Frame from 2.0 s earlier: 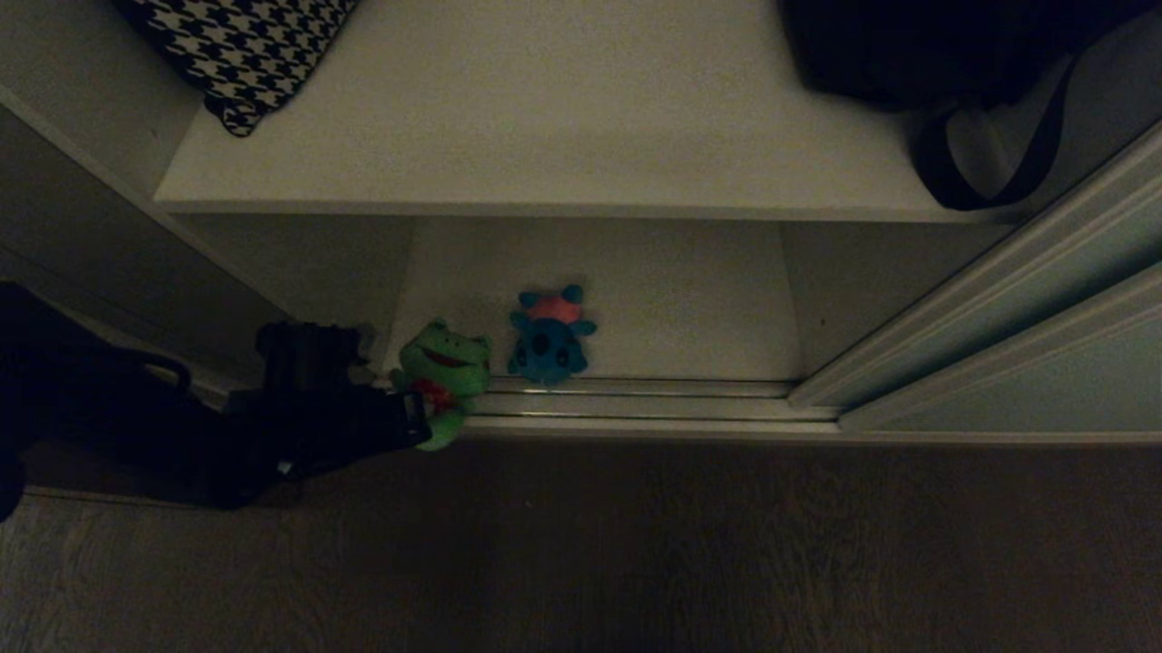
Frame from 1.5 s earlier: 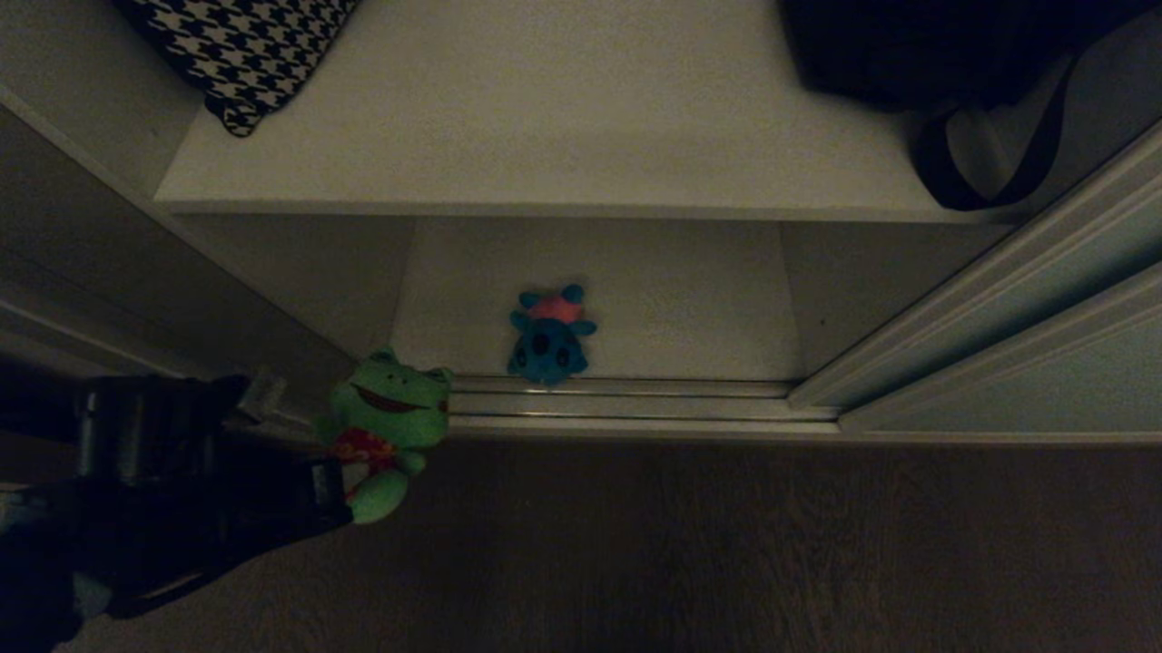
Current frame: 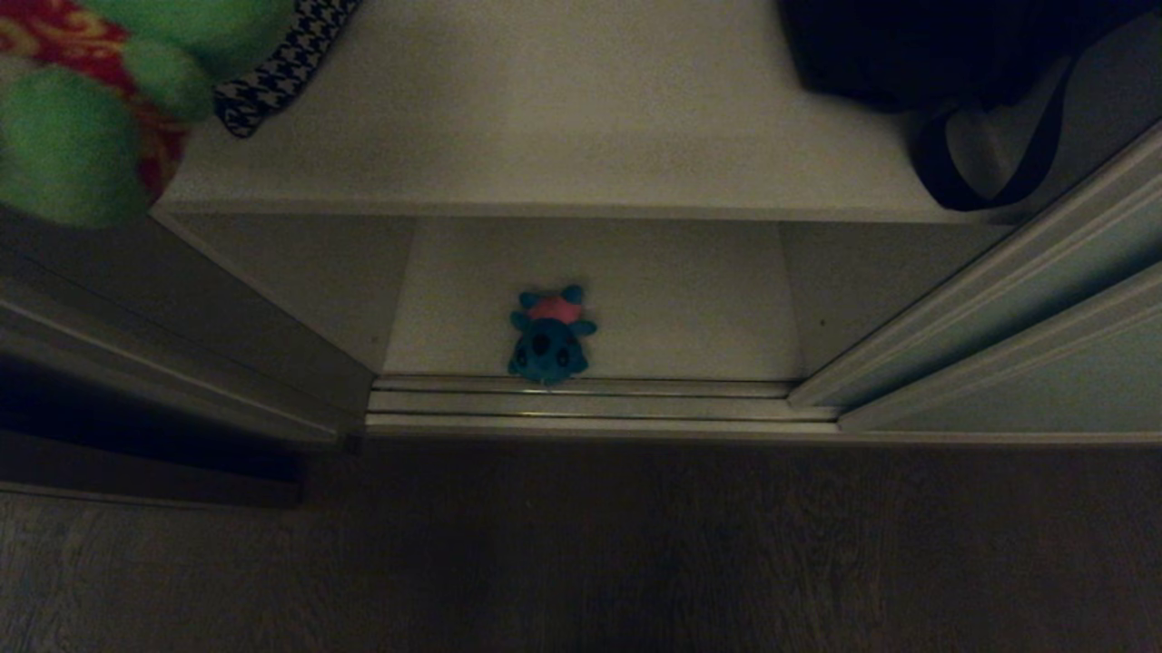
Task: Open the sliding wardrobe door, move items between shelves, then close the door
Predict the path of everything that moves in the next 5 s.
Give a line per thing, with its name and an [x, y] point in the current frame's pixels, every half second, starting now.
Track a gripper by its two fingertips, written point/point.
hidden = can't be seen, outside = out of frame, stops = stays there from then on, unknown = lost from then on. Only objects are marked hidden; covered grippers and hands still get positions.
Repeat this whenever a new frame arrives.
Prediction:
green frog plush toy: [113, 54] [291, 32] [431, 24] [423, 28] [412, 30] [409, 33] [413, 39] [407, 42] stops
robot's left gripper: [27, 106]/[39, 97] [358, 62]/[371, 57] [410, 52]/[423, 48] [410, 56]/[422, 52] [379, 48]/[392, 43] [386, 53]/[400, 48] [373, 65]/[413, 52] outside outside [190, 372]/[192, 372] outside

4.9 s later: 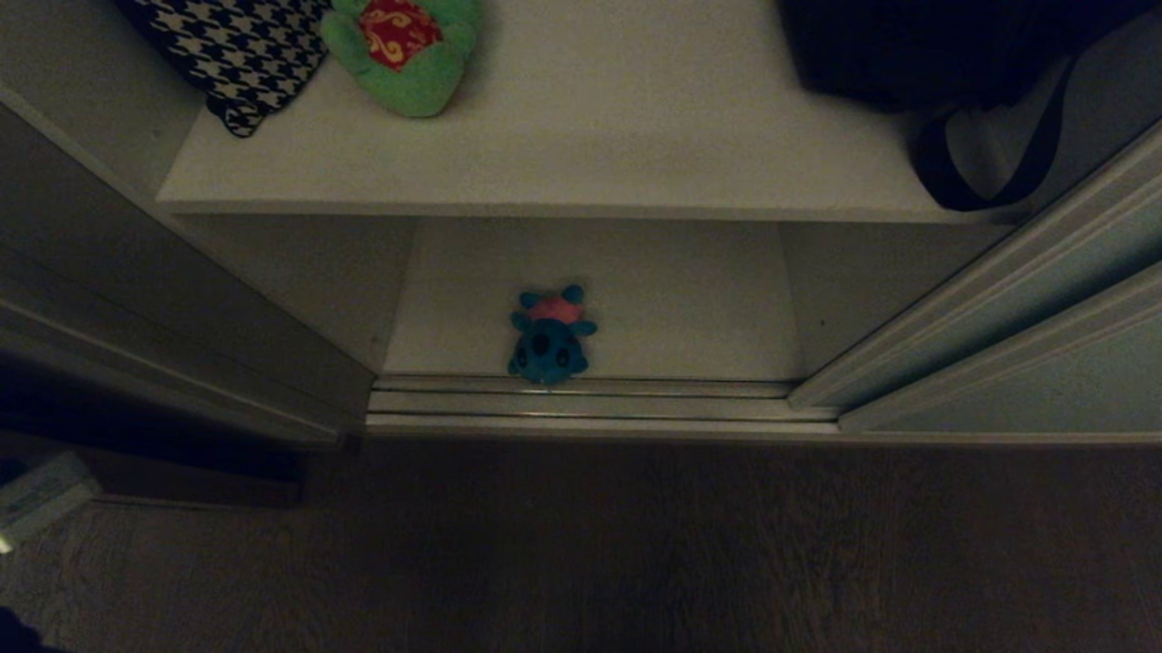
robot's left gripper: outside [379, 548]/[380, 548] [463, 462]/[463, 462] [475, 413]/[492, 412] [480, 391]/[524, 386] [498, 365]/[549, 362] [503, 354]/[556, 359] [511, 335]/[564, 343] [513, 345]/[565, 352] [526, 348]/[550, 352] [521, 352]/[534, 354]

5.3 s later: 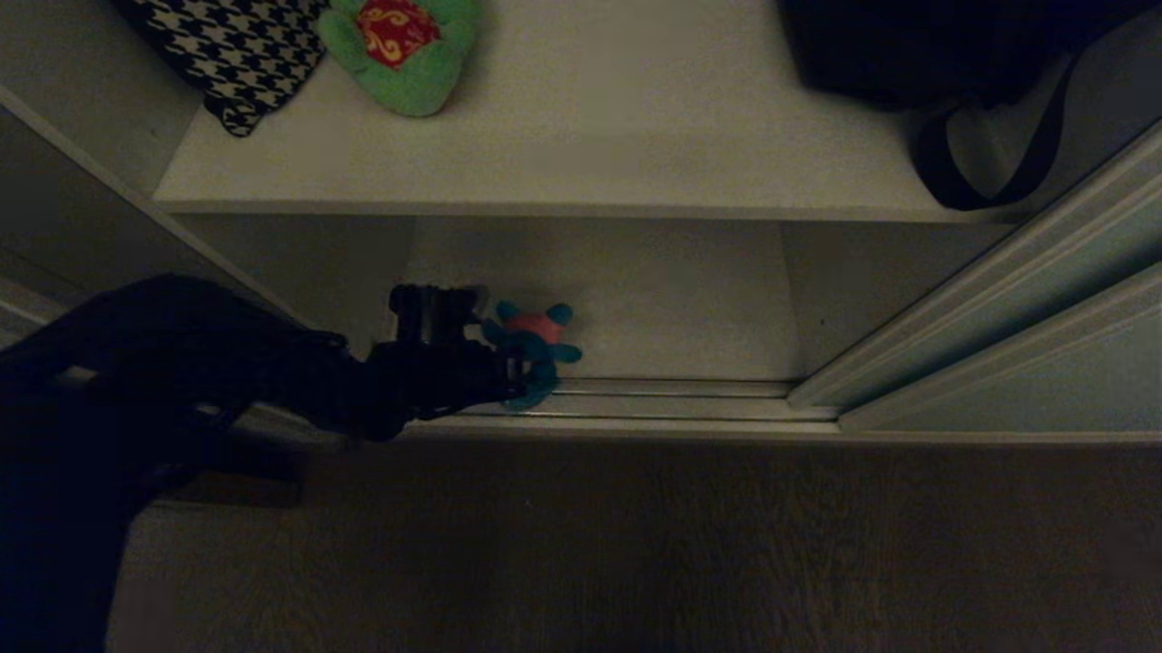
blue and pink plush toy: [525, 355] [462, 417] [341, 466] [174, 389] [280, 166] [458, 68] [525, 56] [547, 51] [546, 40] [555, 50] [556, 51]
robot's left gripper: [505, 366]/[519, 367] [433, 426]/[450, 428] [297, 521]/[319, 525] [74, 514]/[82, 524] [225, 152]/[238, 138] [442, 57]/[462, 44] [479, 50]/[499, 41] [518, 49]/[540, 40] [509, 45]/[535, 34] [490, 52]/[558, 24] outside

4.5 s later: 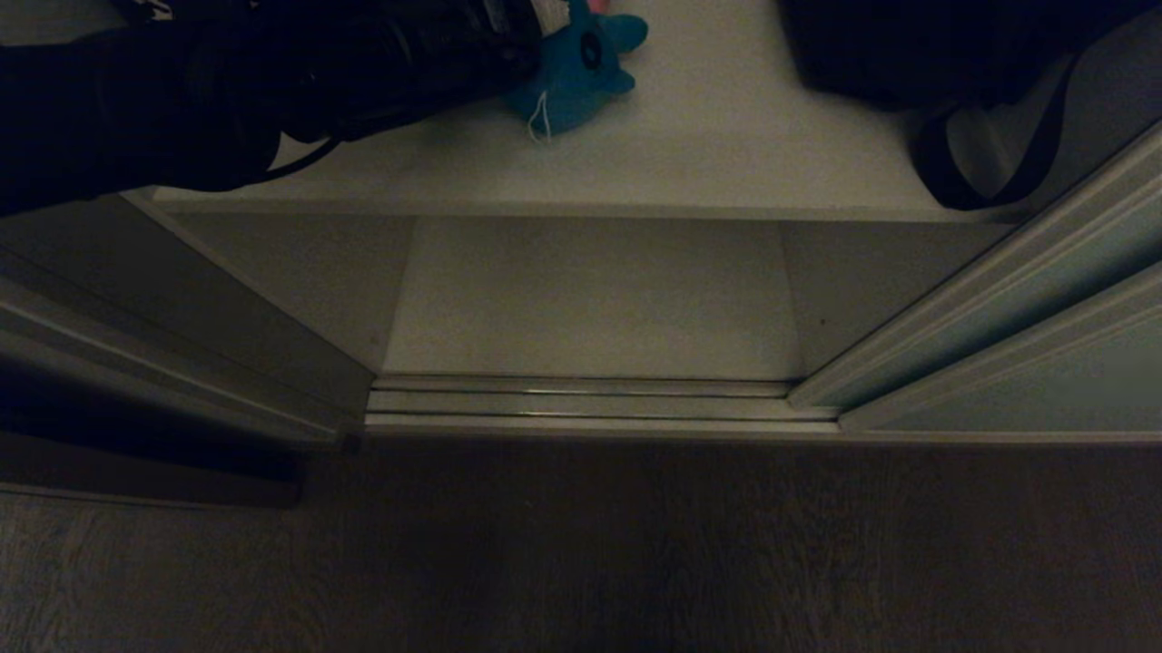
green frog plush toy: hidden [399, 44] [399, 44] [399, 44] [399, 44] [399, 44] [399, 44] [426, 90] [457, 144] [466, 162] [470, 174]
blue and pink plush toy: [556, 51] [556, 51] [556, 51] [556, 51] [556, 51] [556, 51] [556, 51] [561, 98] [567, 152] [570, 171] [572, 183]
robot's left gripper: [488, 50]/[559, 22] outside [306, 104]/[307, 104] outside outside outside stops

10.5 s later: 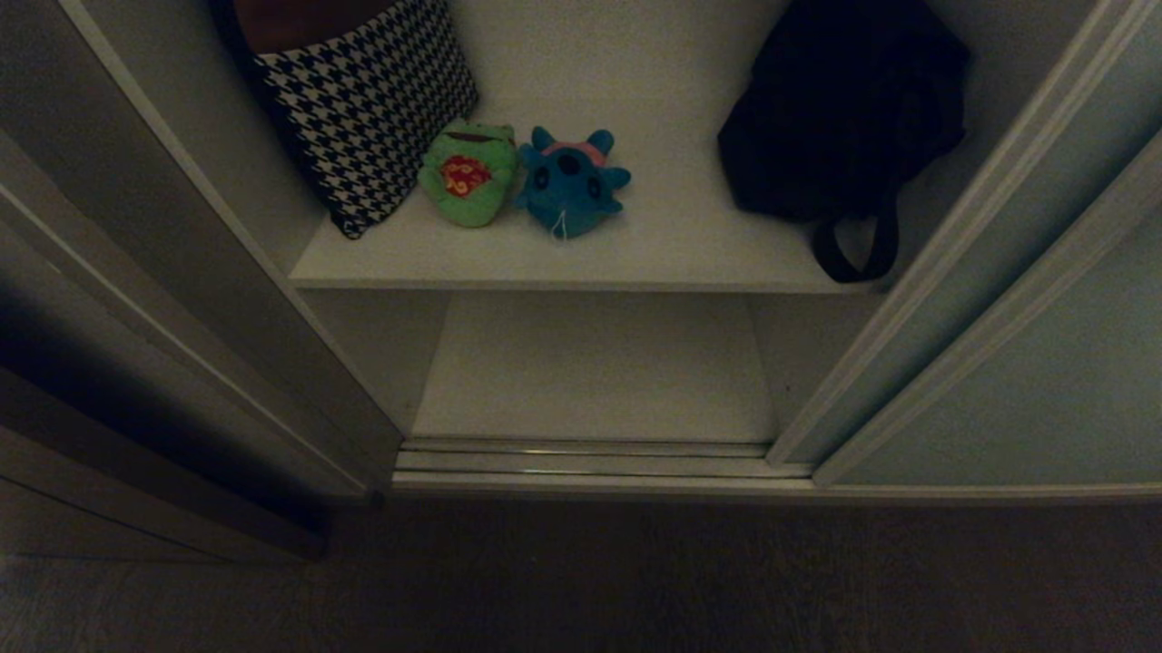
pale green sliding wardrobe door: [1048, 368] [1048, 368] [1048, 368] [1040, 352] [1028, 328] [1020, 315] [1014, 306] [1011, 303] [1011, 302] [1006, 299] [990, 286]
robot's right gripper: outside outside outside outside [1059, 138]/[1061, 139] outside outside [1112, 60]/[1113, 60] [1074, 60]/[1076, 61] [1050, 68]/[1052, 68] [976, 72]/[978, 72]

